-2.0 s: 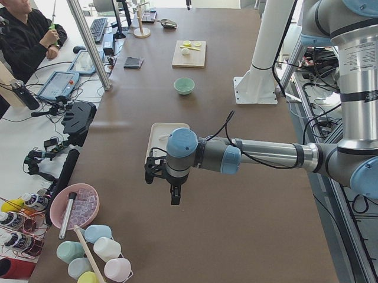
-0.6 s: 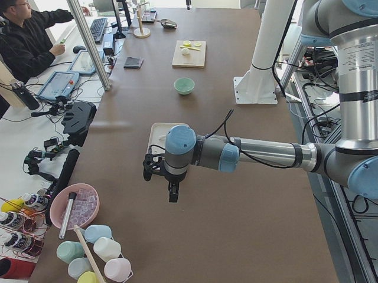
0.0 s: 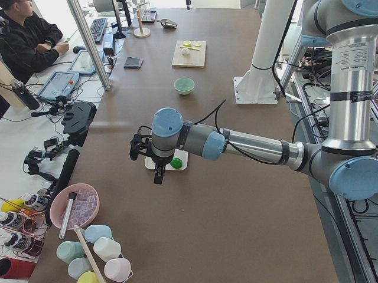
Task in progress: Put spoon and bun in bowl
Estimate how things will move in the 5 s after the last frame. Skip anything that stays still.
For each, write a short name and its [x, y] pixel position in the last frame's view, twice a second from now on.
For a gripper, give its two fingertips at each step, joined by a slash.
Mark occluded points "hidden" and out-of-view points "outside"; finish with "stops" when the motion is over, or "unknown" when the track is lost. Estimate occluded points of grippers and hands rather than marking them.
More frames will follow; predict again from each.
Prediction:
white spoon: hidden hidden hidden [172, 135] [172, 135] [172, 135] [172, 135] [172, 135] [172, 136] [168, 126] [164, 118]
robot's left gripper: [158, 180]/[162, 160] [152, 150]/[156, 132] [154, 140]/[161, 125] [157, 136]/[163, 122] [159, 134]/[163, 122] [168, 132]/[170, 121] [168, 139]/[169, 127] [167, 141]/[169, 130] [168, 139]/[168, 136] [166, 130]/[166, 128] [157, 118]/[158, 116]
robot's right gripper: [189, 11]/[190, 6] [188, 10]/[189, 6] [187, 10]/[188, 6] [182, 9]/[183, 4] [182, 10]/[182, 6] [181, 13]/[181, 10] [180, 16]/[180, 13] [180, 18]/[180, 15] [180, 19]/[180, 16] [178, 22]/[179, 19] [178, 34]/[179, 29]

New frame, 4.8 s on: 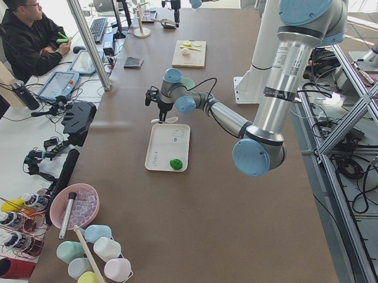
white spoon: [165, 120] [161, 113] [157, 107] [155, 100] [163, 92] [170, 84] [176, 80] [179, 85] hidden hidden hidden
white bun: [185, 51] [185, 51] [185, 51] [185, 51] hidden hidden hidden [177, 46] [178, 54] [180, 62] [182, 70]
robot's left gripper: [160, 123]/[161, 121] [154, 113]/[155, 111] [152, 110]/[152, 108] [149, 102]/[149, 99] [154, 84]/[154, 82] [163, 80]/[163, 78] [174, 82]/[174, 80] [176, 83]/[176, 81] [169, 86]/[170, 75] [151, 97]/[156, 87] [139, 108]/[146, 98]
robot's right gripper: [178, 29]/[178, 24] [179, 43]/[180, 38] [183, 51]/[183, 46] [186, 54]/[186, 50] [185, 53]/[185, 51] [181, 49]/[181, 48] [179, 49]/[179, 48] [178, 49]/[178, 48] [177, 53]/[177, 52] [177, 62]/[177, 62] [181, 72]/[182, 71]

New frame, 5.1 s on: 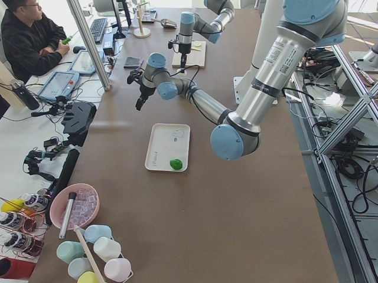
white bun: [182, 72] hidden hidden hidden [187, 88] stops
robot's left gripper: [139, 110]/[146, 100] [139, 115]/[146, 105] [140, 117]/[147, 106] [140, 125]/[148, 115] [127, 142]/[138, 132] [129, 159]/[138, 144] [139, 188]/[147, 170] [153, 204]/[158, 183] [153, 199]/[155, 178] [153, 198]/[156, 177] [156, 201]/[158, 180]
robot's right gripper: [183, 74]/[183, 73] [184, 78]/[184, 76] [182, 76]/[183, 71] [179, 55]/[178, 50] [173, 35]/[172, 29] [174, 19]/[172, 14] [183, 11]/[182, 7] [185, 10]/[184, 6] stops

